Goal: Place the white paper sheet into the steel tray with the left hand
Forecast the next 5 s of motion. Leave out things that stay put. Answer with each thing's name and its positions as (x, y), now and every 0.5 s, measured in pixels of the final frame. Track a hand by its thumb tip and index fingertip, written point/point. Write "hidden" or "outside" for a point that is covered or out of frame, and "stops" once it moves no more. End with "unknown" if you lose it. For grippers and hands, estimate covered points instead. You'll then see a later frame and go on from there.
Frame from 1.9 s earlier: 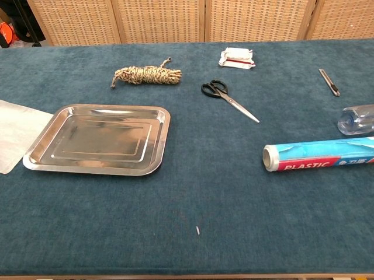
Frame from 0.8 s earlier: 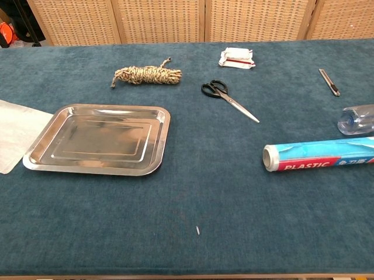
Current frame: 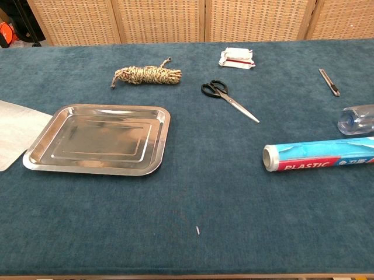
white paper sheet: (12, 132) (11, 132) (11, 131) (14, 123) (18, 113) (11, 108) (20, 85) (43, 62) (57, 64) (72, 75) (87, 94)
left robot hand: outside outside outside outside outside outside outside outside (12, 8)/(18, 9) (24, 22)/(30, 22) (42, 46)/(48, 45)

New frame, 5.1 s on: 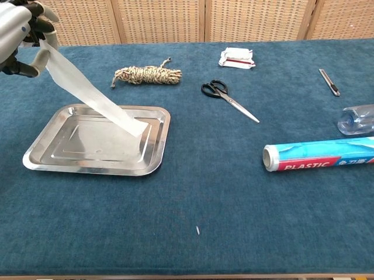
white paper sheet: (91, 97) (102, 116) (110, 126) (113, 129) (109, 133) (103, 137) stops
left robot hand: (46, 51)/(52, 50) (51, 85)/(57, 84) (54, 111)/(61, 110) (57, 123)/(63, 121) (53, 129)/(59, 127) (46, 134)/(52, 131) (46, 138)/(51, 135) (43, 141)/(48, 138) (46, 141)/(51, 139) (46, 154)/(54, 142) (48, 152)/(58, 132)

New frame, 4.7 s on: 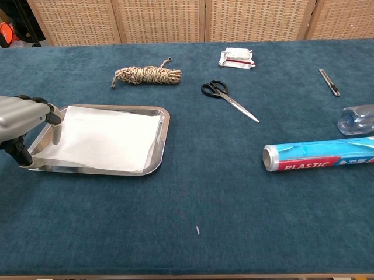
left robot hand: (46, 162)/(56, 143) (50, 145)/(60, 124) (66, 135)/(78, 111) (83, 131)/(98, 102) (101, 149)/(121, 111) (125, 153)/(144, 119) (131, 161)/(150, 128) (132, 168)/(151, 135) (135, 172)/(153, 139) (137, 172)/(153, 140) (138, 171)/(153, 138)

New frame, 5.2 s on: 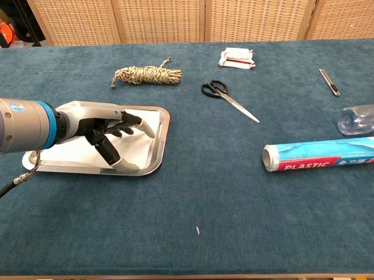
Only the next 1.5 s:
left robot hand: (139, 169)/(154, 137) (132, 140)/(148, 105) (84, 106)/(104, 61) (28, 100)/(53, 44)

